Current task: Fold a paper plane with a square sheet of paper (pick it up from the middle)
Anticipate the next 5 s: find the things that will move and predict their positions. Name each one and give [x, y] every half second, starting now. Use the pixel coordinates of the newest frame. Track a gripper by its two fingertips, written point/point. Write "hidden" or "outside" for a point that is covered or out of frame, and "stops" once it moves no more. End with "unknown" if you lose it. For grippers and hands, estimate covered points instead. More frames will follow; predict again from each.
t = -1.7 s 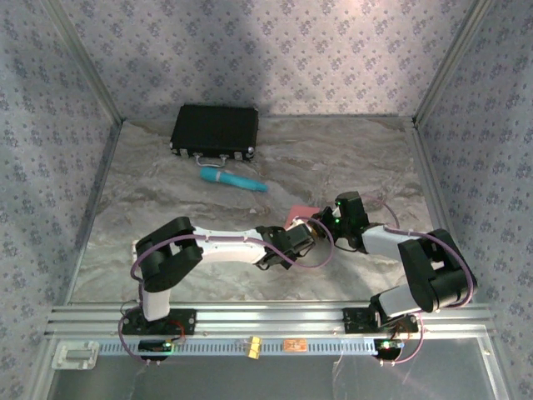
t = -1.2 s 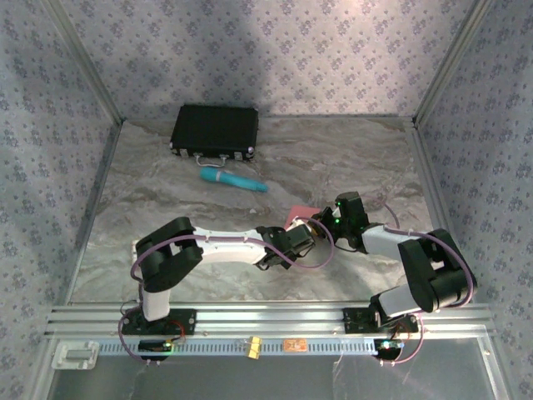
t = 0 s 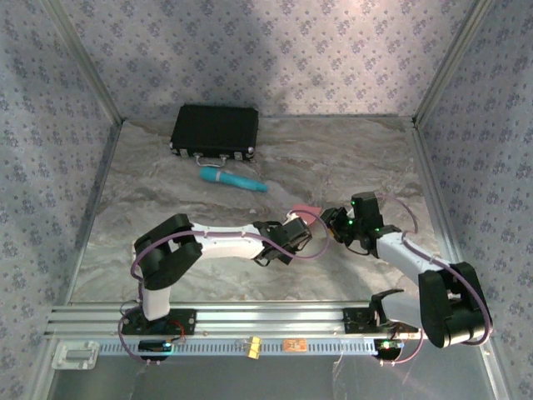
robot's right gripper: [320, 219]/[326, 227] [322, 222]/[328, 230] [321, 225]/[327, 233] [318, 226]/[324, 233] [312, 229]/[315, 231] [304, 231]/[307, 232] [298, 230]/[302, 232] [295, 229]/[298, 230] [294, 230]/[297, 231] stops

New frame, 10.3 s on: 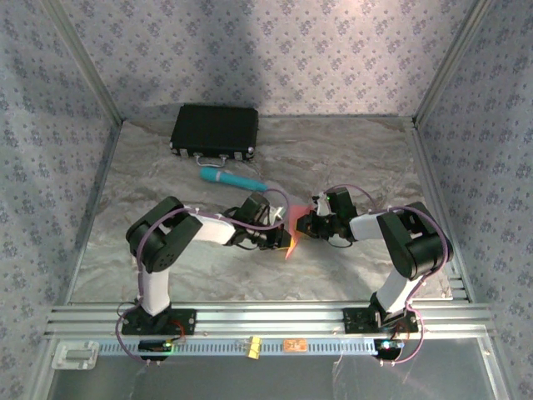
robot's left gripper: [293, 245]/[293, 245] [292, 248]/[294, 247] [292, 249]/[293, 249] [290, 253]/[291, 253] [290, 255]/[290, 255] [290, 257]/[291, 257] [288, 260]/[290, 260] [280, 266]/[283, 266] [299, 242]/[299, 242] [301, 246]/[302, 246] [299, 249]/[300, 249]

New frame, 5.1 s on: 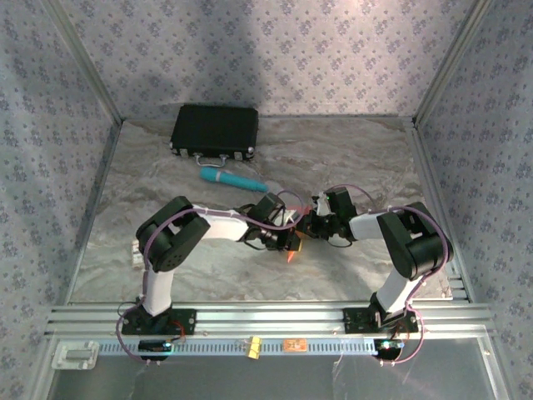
pink folded paper: [298, 226] [294, 234] stops
robot's left gripper: [299, 250]/[300, 250] [296, 259]/[298, 259] [296, 260]/[296, 260] [295, 260]/[295, 260] [295, 260]/[295, 260] [292, 264]/[293, 264] [290, 269]/[291, 269] [283, 282]/[284, 282] [280, 250]/[282, 250] [292, 246]/[292, 246] [295, 252]/[295, 252]
robot's right gripper: [294, 228]/[295, 229] [294, 228]/[295, 229] [297, 226]/[298, 226] [293, 230]/[294, 230] [290, 239]/[290, 239] stops

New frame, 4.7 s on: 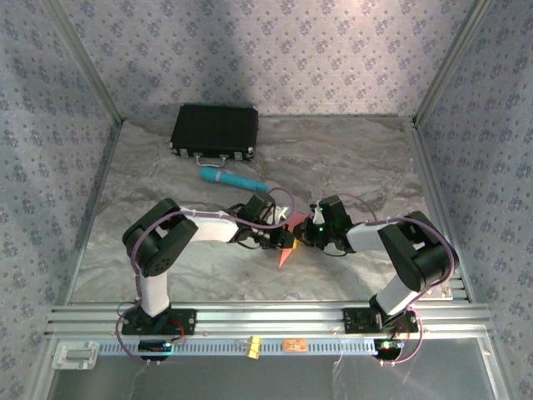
robot's left gripper: [295, 247]/[295, 247] [296, 254]/[296, 254] [296, 253]/[296, 253] [296, 252]/[296, 252] [295, 252]/[295, 252] [295, 252]/[295, 252] [294, 252]/[294, 252] [297, 241]/[300, 241] [299, 245]/[301, 245] [296, 248]/[299, 249] [287, 257]/[290, 257]
robot's right gripper: [292, 236]/[292, 236] [293, 235]/[294, 236] [297, 225]/[298, 226] [298, 230]/[299, 230] [314, 214]/[315, 215] [305, 213]/[307, 214] [300, 227]/[301, 227] stops

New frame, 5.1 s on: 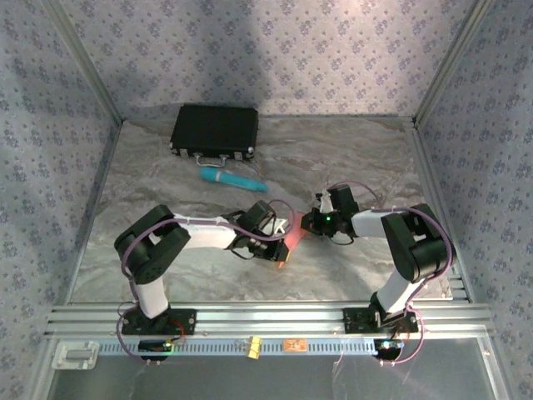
robot's left gripper: [286, 258]/[288, 259] [293, 238]/[295, 238] [295, 241]/[295, 241] [296, 241]/[296, 241] [296, 241]/[296, 241] [290, 240]/[293, 240] [268, 228]/[274, 227] [272, 237]/[277, 236] [276, 238]/[281, 237] [278, 239]/[284, 238] [280, 241]/[286, 241]
robot's right gripper: [301, 226]/[301, 226] [301, 225]/[301, 225] [311, 217]/[311, 217] [306, 218]/[307, 218] [317, 212]/[317, 213] [315, 210]/[316, 210] [308, 228]/[309, 229] [302, 234]/[304, 234] [296, 236]/[297, 236] stops

